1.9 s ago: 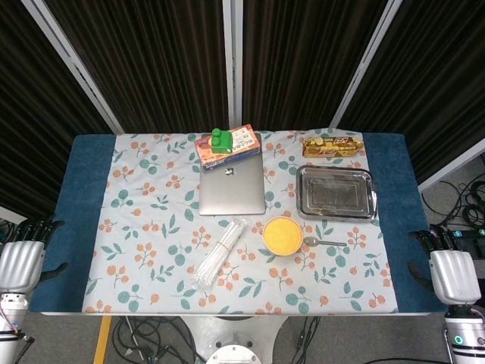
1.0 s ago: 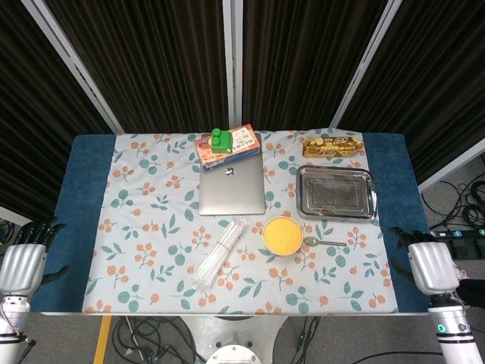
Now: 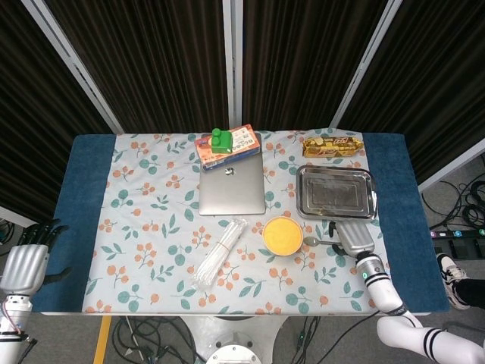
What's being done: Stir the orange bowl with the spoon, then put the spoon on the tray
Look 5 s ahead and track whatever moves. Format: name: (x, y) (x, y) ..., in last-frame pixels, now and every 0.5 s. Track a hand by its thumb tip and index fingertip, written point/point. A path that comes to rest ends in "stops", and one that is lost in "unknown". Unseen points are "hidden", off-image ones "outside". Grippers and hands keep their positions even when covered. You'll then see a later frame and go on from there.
metal spoon: (322, 242) (322, 242) (322, 242) (321, 244) (322, 239) (298, 233) (285, 234) stops
left hand: (72, 268)/(69, 227) (71, 269)/(69, 228) (71, 271)/(69, 229) (71, 271)/(68, 230) (69, 272)/(67, 230) (67, 273)/(64, 231) (66, 275)/(63, 233) (68, 276)/(64, 234) stops
right hand: (333, 246)/(331, 236) (330, 244)/(328, 239) (329, 245)/(326, 238) (329, 245)/(327, 241) (332, 238)/(330, 234) (308, 232)/(306, 228) (295, 232)/(287, 221) (294, 228)/(289, 222) (293, 229)/(287, 223) stops

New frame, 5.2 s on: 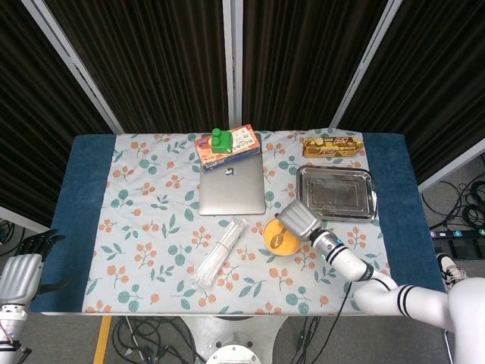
metal spoon: (282, 234) (286, 227) (288, 222) (283, 225) (285, 225) (283, 225) (284, 226) (284, 223) (280, 220) stops
right hand: (289, 228)/(284, 222) (290, 223)/(285, 218) (292, 217)/(286, 214) (287, 220)/(280, 217) (289, 220)/(282, 217) (286, 220)/(280, 217) (288, 221)/(281, 218) (288, 219)/(281, 216) (285, 217)/(278, 215) stops

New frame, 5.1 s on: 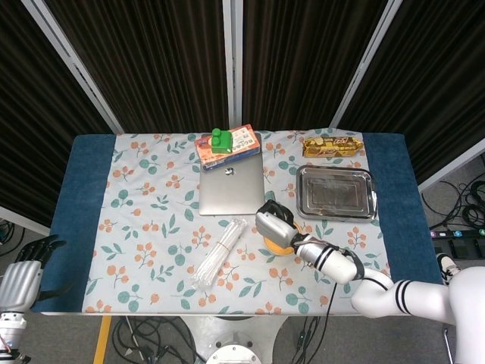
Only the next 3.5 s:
metal spoon: (277, 218) (280, 219) (286, 215) (304, 206) (325, 197) (335, 197) (335, 202) (333, 202)
left hand: (71, 285)/(66, 243) (71, 285)/(66, 243) (73, 284)/(67, 243) (76, 282)/(71, 241) (79, 282)/(74, 240) (79, 283)/(75, 241) (78, 282)/(74, 239) (77, 280)/(74, 237)
right hand: (283, 215)/(276, 212) (286, 219)/(279, 216) (292, 214)/(285, 211) (308, 204)/(301, 199) (330, 199)/(325, 191) (341, 202)/(338, 191) (348, 211)/(346, 195) (361, 212)/(359, 196)

